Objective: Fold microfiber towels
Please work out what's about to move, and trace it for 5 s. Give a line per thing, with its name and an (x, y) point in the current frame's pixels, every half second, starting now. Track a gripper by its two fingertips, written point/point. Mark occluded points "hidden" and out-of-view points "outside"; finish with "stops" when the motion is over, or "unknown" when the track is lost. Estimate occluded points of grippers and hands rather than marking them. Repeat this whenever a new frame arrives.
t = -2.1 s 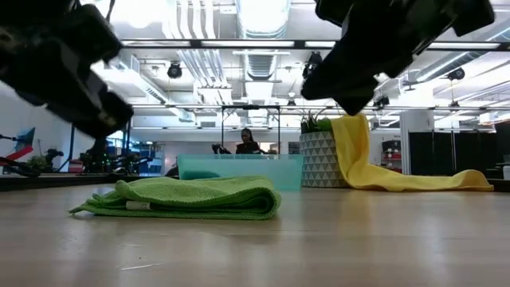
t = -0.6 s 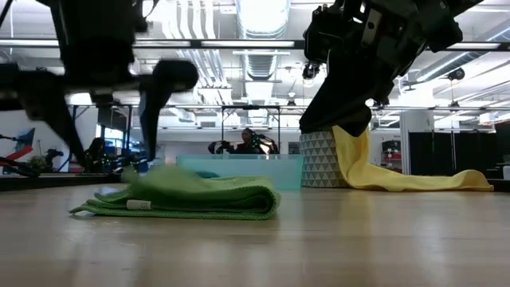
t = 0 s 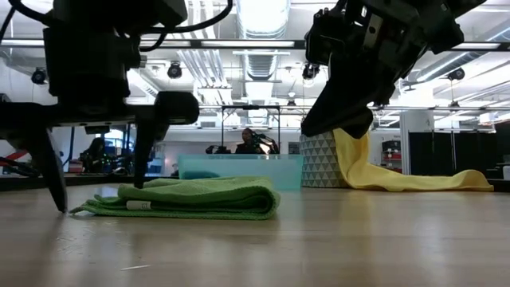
green microfiber towel: (182, 198) (181, 198) (179, 198) (179, 198) (185, 196) (191, 189) (197, 182) (203, 178) (208, 174) (221, 165) (223, 166)
robot's left gripper: (131, 205)/(63, 216) (141, 177)/(73, 189) (123, 207)/(48, 217) (87, 235)/(72, 237) (115, 202)/(115, 202) (121, 199)/(121, 199) (143, 167)/(143, 167) (147, 160)/(147, 160) (167, 151)/(167, 151) (195, 135)/(195, 135) (198, 137)/(198, 137)
robot's right gripper: (304, 132)/(304, 134) (305, 132)/(305, 134) (306, 134)/(306, 136) (306, 135)/(306, 137) (258, 118)/(259, 121) (236, 175)/(238, 178) (261, 202)/(264, 203) (250, 162)/(252, 163) (258, 159)/(258, 165) (290, 199)/(282, 191) (290, 195)/(289, 193)

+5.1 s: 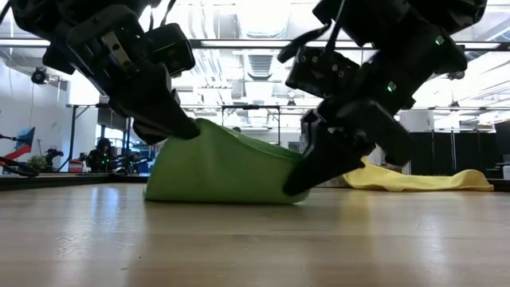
green microfiber towel: (223, 166) (228, 163) (233, 161) (230, 160) (227, 159) (225, 158) (225, 153) (217, 152) (215, 152) (221, 153) (221, 152)
robot's left gripper: (197, 138)/(197, 138) (158, 146)/(158, 146) (146, 118)/(122, 85) (202, 140)/(202, 137) (182, 190)/(182, 190) (167, 199)/(167, 199) (176, 163)/(176, 163) (179, 182)/(179, 182) (163, 151)/(163, 151) (157, 122)/(140, 101) (191, 161)/(170, 106)
robot's right gripper: (287, 193)/(287, 192) (296, 157)/(296, 157) (312, 170)/(312, 170) (313, 170)/(313, 170) (309, 165)/(309, 165) (303, 146)/(303, 146) (302, 134)/(302, 135) (286, 135)/(286, 135) (284, 135)/(284, 135) (294, 140)/(294, 140) (287, 132)/(287, 132)

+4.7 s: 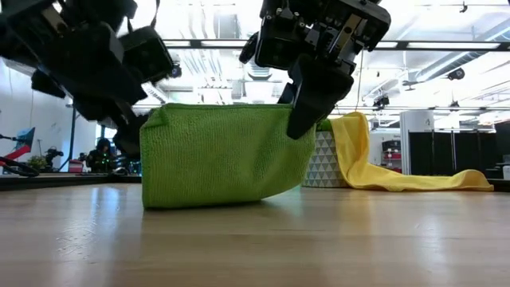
green microfiber towel: (224, 153) (218, 151) (210, 148) (185, 159) (160, 169) (140, 170) (136, 169) (138, 164) (143, 162) (151, 167) (155, 173)
robot's left gripper: (174, 146)/(145, 102) (189, 171)/(175, 116) (176, 109)/(175, 107) (136, 135)/(136, 135) (114, 170)/(114, 170) (109, 156)/(109, 156) (96, 162)/(96, 162) (105, 144)/(105, 144) (111, 147)/(111, 147) (129, 157)/(129, 157) (136, 184)/(136, 184)
robot's right gripper: (292, 138)/(292, 138) (285, 130)/(285, 130) (283, 127)/(283, 128) (247, 130)/(247, 130) (215, 156)/(215, 157) (218, 127)/(217, 127) (203, 97)/(203, 107) (188, 167)/(188, 167) (196, 199)/(196, 199) (196, 172)/(196, 172) (219, 142)/(219, 142)

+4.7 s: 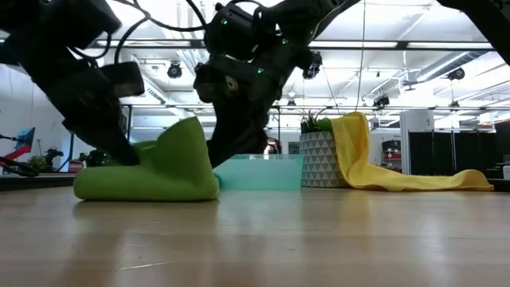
green microfiber towel: (155, 170) (154, 174) (153, 179) (152, 183) (161, 184) (163, 183) (161, 183) (164, 184) (173, 186) stops
robot's left gripper: (136, 165)/(136, 165) (133, 192)/(133, 192) (135, 189)/(135, 189) (135, 183)/(135, 183) (117, 158)/(121, 153) (154, 164)/(154, 164) (134, 176)/(134, 176) (118, 193)/(118, 193) (125, 169)/(125, 169) (121, 159)/(121, 159) (89, 194)/(89, 194)
robot's right gripper: (208, 164)/(208, 164) (194, 113)/(194, 113) (183, 157)/(183, 157) (190, 183)/(190, 183) (194, 166)/(194, 166) (193, 150)/(193, 150) (208, 151)/(208, 151) (224, 134)/(224, 134) (280, 118)/(280, 118) (225, 82)/(225, 82) (170, 124)/(171, 125)

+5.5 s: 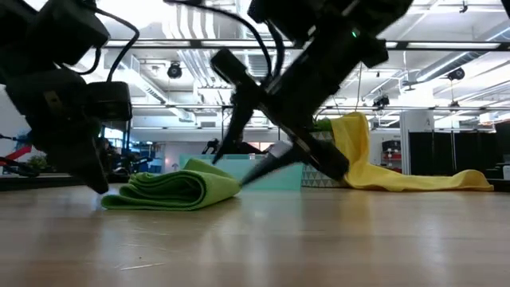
green microfiber towel: (174, 188) (174, 188) (193, 188) (206, 186) (202, 174) (213, 129) (228, 110) (216, 118) (205, 151) (211, 153) (211, 155)
robot's left gripper: (104, 191)/(104, 191) (126, 184)/(126, 184) (161, 207)/(161, 207) (163, 214)/(163, 214) (142, 192)/(142, 192) (131, 133)/(131, 133) (131, 144)/(131, 144) (141, 153)/(141, 153) (137, 164)/(137, 164) (140, 160)/(140, 160) (139, 155)/(139, 155)
robot's right gripper: (215, 163)/(238, 182) (222, 173)/(248, 199) (217, 178)/(242, 202) (217, 180)/(227, 190) (209, 154)/(209, 154) (218, 94)/(218, 94) (232, 85)/(232, 85) (219, 93)/(219, 93) (212, 139)/(212, 139) (222, 140)/(223, 140) (217, 155)/(222, 158)

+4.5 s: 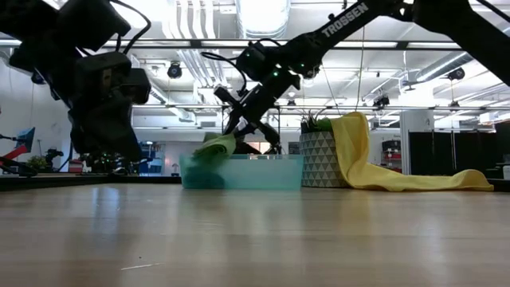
green microfiber towel: (211, 153) (211, 155) (211, 156) (211, 160) (213, 166) (215, 170) stops
robot's left gripper: (140, 160)/(140, 160) (139, 155)/(139, 155) (138, 154)/(138, 154) (138, 154)/(138, 154) (135, 159)/(135, 159) (134, 157)/(134, 157) (133, 158)/(133, 158) (132, 160)/(132, 160) (133, 159)/(133, 159) (175, 124)/(175, 124) (229, 127)/(232, 123)
robot's right gripper: (222, 140)/(223, 140) (217, 155)/(222, 158) (214, 141)/(226, 147) (220, 133)/(222, 134) (232, 156)/(232, 156) (206, 158)/(206, 158) (222, 150)/(222, 150) (216, 167)/(216, 167) (208, 164)/(208, 164) (231, 112)/(231, 112) (282, 75)/(282, 75)

